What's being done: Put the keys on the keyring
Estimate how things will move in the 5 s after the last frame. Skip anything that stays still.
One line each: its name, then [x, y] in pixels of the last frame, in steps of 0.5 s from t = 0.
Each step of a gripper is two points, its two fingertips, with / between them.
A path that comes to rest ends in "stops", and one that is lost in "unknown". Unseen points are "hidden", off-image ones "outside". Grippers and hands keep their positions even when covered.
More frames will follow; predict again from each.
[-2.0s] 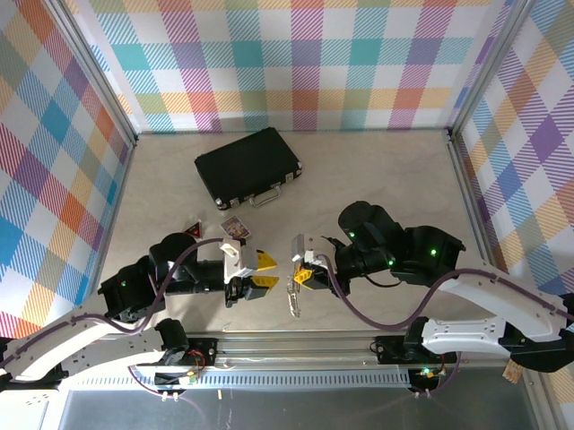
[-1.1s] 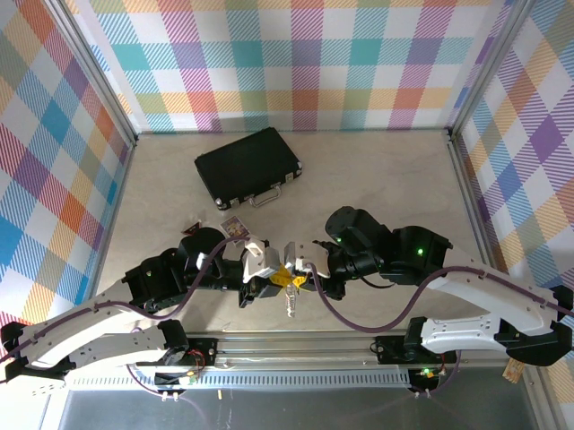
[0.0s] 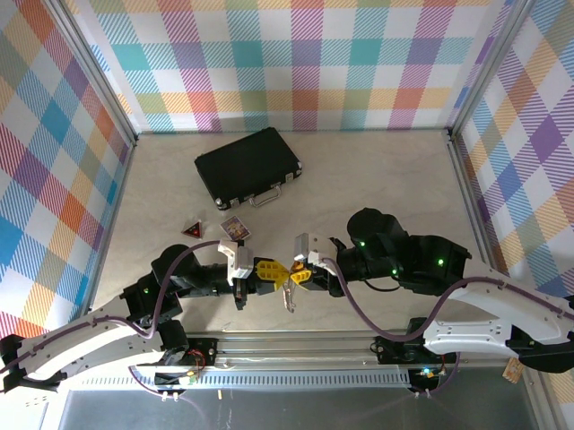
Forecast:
metal plate with keyrings: [289, 288] [291, 288] [293, 288] [292, 283] [291, 285] [285, 279] [298, 282] [296, 283] [290, 282] [287, 286] [298, 281]
robot's left gripper: [288, 273]/[288, 274] [287, 266]/[289, 274] [291, 267]/[292, 274] [293, 271]/[293, 272] [291, 269]/[291, 269] [294, 269]/[294, 269] [291, 267]/[292, 267] [288, 267]/[288, 267] [288, 267]/[288, 268] [286, 269]/[286, 270] [279, 253]/[282, 268]
robot's right gripper: [292, 277]/[293, 271] [293, 271]/[293, 270] [296, 272]/[296, 271] [298, 274]/[298, 273] [299, 272]/[299, 270] [300, 273]/[300, 272] [303, 276]/[304, 261] [293, 277]/[294, 263] [292, 273]/[292, 268] [291, 273]/[291, 272] [303, 269]/[303, 268]

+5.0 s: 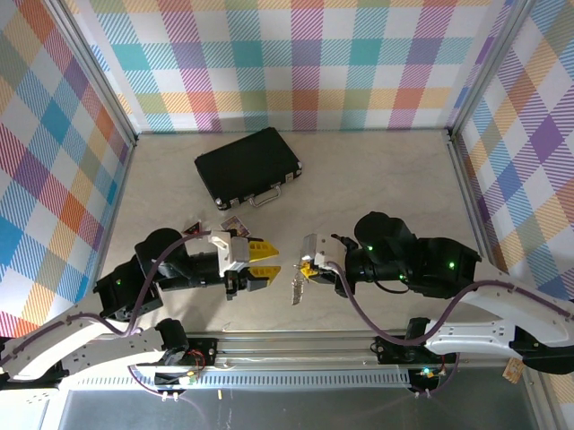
robot's left gripper: [279, 253]/[282, 268] [297, 260]/[299, 273] [299, 269]/[299, 269] [293, 271]/[293, 272] [293, 273]/[293, 274] [294, 272]/[294, 272] [293, 267]/[293, 267] [295, 268]/[295, 268] [295, 260]/[295, 265] [296, 268]/[296, 269] [293, 265]/[293, 265]
robot's right gripper: [303, 269]/[304, 268] [306, 271]/[306, 270] [304, 272]/[304, 271] [299, 276]/[299, 272] [301, 277]/[301, 276] [303, 279]/[303, 274] [306, 285]/[307, 267] [298, 271]/[298, 270] [298, 268]/[298, 267] [301, 272]/[301, 272] [302, 272]/[302, 265]

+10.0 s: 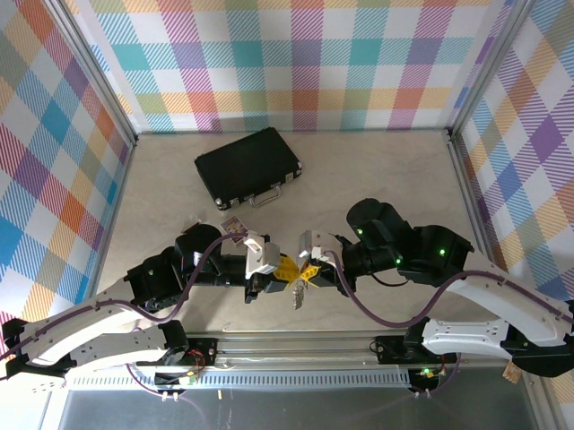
metal plate with keyrings: [299, 285] [295, 289] [295, 285] [292, 285] [289, 287] [289, 290] [289, 287] [289, 287] [287, 289] [288, 288] [291, 282]
key with black and yellow tag: [307, 279] [306, 279] [308, 279] [308, 280] [292, 281] [292, 279] [292, 280] [293, 280] [293, 281] [297, 283] [299, 279]
robot's left gripper: [298, 270]/[298, 275] [297, 273]/[297, 273] [293, 273]/[293, 274] [293, 274]/[293, 274] [288, 272]/[288, 273] [288, 269]/[288, 269] [289, 270]/[289, 270] [290, 271]/[290, 271] [290, 271]/[290, 271] [290, 269]/[290, 270] [287, 267]/[287, 267]
robot's right gripper: [303, 275]/[303, 275] [301, 275]/[301, 274] [305, 278]/[305, 267] [302, 277]/[302, 271] [306, 291]/[306, 272] [298, 291]/[298, 275] [295, 290]/[295, 277] [293, 288]/[292, 274] [290, 287]/[290, 275] [288, 280]/[288, 276] [292, 274]/[292, 272]

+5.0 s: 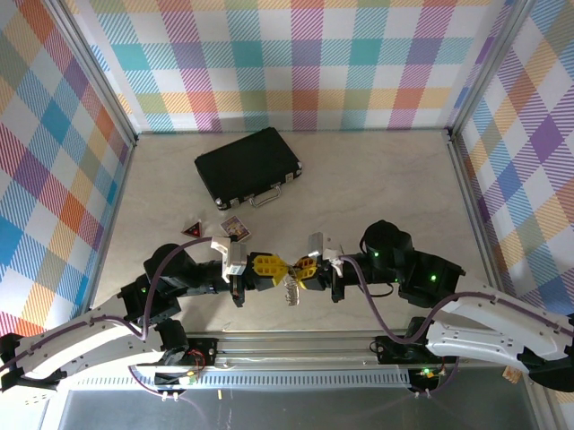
metal plate with keyrings: [291, 282] [295, 282] [293, 280] [294, 276] [292, 268] [295, 251] [297, 235] [288, 234] [287, 225] [279, 222] [279, 225]
key with black and yellow tag: [299, 279] [303, 275] [305, 274] [306, 269] [304, 259] [300, 241] [297, 224] [293, 218] [292, 211] [284, 215] [284, 219]
robot's left gripper: [287, 267]/[287, 267] [291, 266]/[291, 266] [293, 268]/[293, 268] [291, 262]/[293, 270] [279, 256]/[286, 277] [262, 244]/[281, 279] [245, 242]/[268, 272] [246, 242]/[269, 272] [246, 242]/[269, 272] [243, 241]/[267, 270] [240, 242]/[264, 271]
robot's right gripper: [292, 274]/[292, 273] [297, 269]/[297, 267] [300, 268]/[300, 267] [301, 266]/[301, 265] [301, 254]/[301, 253] [297, 237]/[297, 236] [301, 225]/[301, 224] [297, 218]/[298, 218] [291, 212]/[292, 211] [281, 209]/[281, 208] [283, 216]/[283, 216]

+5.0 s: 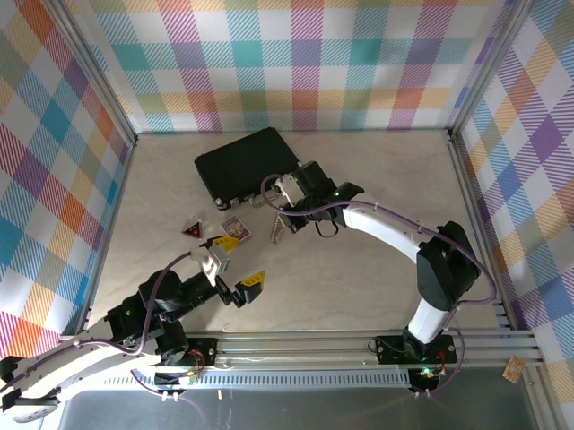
metal plate with keyrings: [279, 225] [283, 229] [285, 238] [289, 246] [292, 250] [295, 254] stops
key with black and yellow tag: [284, 219] [291, 233] [296, 251] [300, 262] [305, 271] [311, 280] [314, 283] stops
robot's left gripper: [240, 242]/[264, 271] [238, 242]/[262, 271] [237, 243]/[262, 271] [238, 243]/[262, 271] [238, 243]/[263, 271] [241, 243]/[266, 271] [245, 243]/[270, 270] [240, 238]/[269, 259] [183, 233]/[220, 233] [163, 240]/[198, 235] [156, 235]/[190, 228]
robot's right gripper: [283, 217]/[284, 217] [291, 234]/[291, 234] [298, 253]/[299, 253] [303, 264]/[303, 264] [311, 277]/[312, 277] [315, 281]/[316, 281] [315, 274]/[321, 272] [320, 267]/[342, 255] [350, 236]/[381, 232] [372, 232]/[406, 230] [373, 235]/[406, 232]

